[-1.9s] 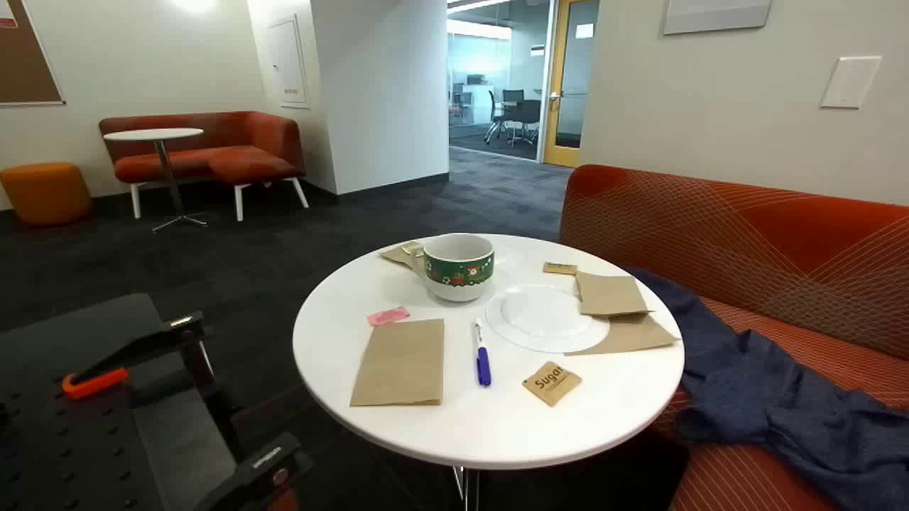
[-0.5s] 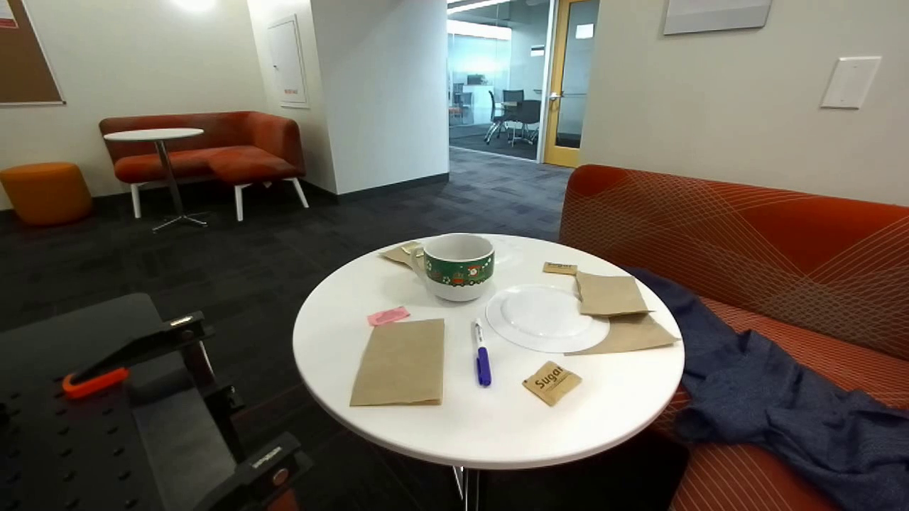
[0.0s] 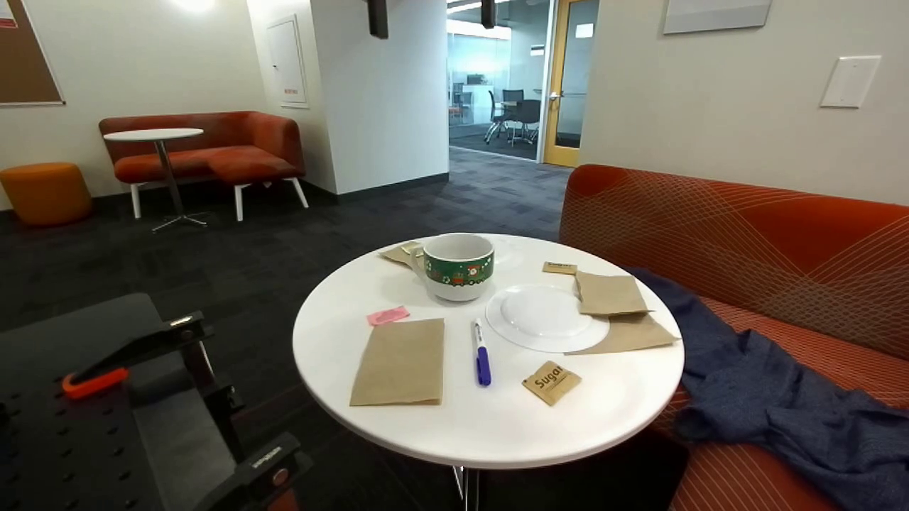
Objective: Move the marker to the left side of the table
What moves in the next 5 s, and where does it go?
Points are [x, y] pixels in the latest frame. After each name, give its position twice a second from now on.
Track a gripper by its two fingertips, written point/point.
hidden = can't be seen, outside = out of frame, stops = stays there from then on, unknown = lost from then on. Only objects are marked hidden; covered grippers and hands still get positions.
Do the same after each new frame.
gripper: [485, 28]/[386, 37] [489, 150]/[402, 152] [478, 222]/[398, 215] [478, 219]/[398, 212] [477, 239]/[399, 232] [505, 261]/[429, 257] [523, 282]/[453, 277] [531, 309]/[463, 303] [530, 331]/[464, 327] [533, 339]/[470, 339] [527, 345]/[472, 345]

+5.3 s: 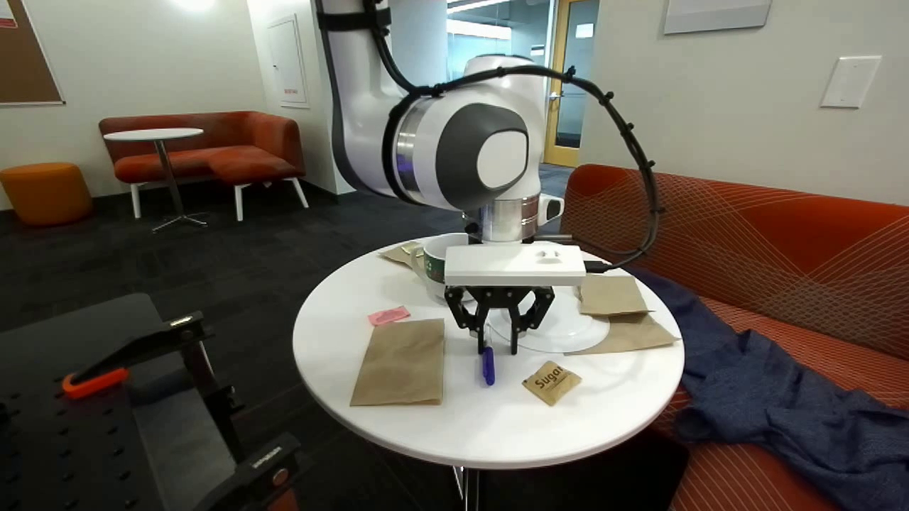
white marker with blue cap: [487, 353] [494, 340] [497, 313] [472, 248] [410, 193] [356, 186] [343, 209] [351, 240] [356, 268] [360, 283] [366, 293]
gripper: [513, 349]/[483, 349] [503, 348]/[494, 348] [504, 320]/[494, 319] [492, 251]/[483, 252] [419, 198]/[410, 199] [366, 194]/[357, 195] [357, 220]/[348, 220] [370, 245]/[362, 245] [361, 266]/[353, 266] [366, 281]/[358, 281] [376, 288]/[358, 289]

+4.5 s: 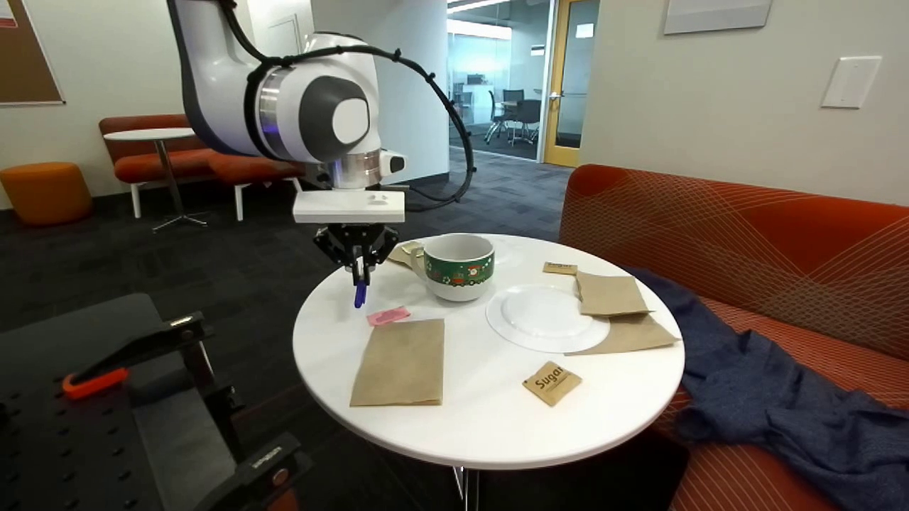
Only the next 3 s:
gripper: [366, 281]/[359, 282] [378, 288]/[357, 289] [394, 274]/[347, 277] [383, 253]/[333, 256] [372, 216]/[317, 221] [327, 187]/[268, 187] [365, 127]/[304, 127]

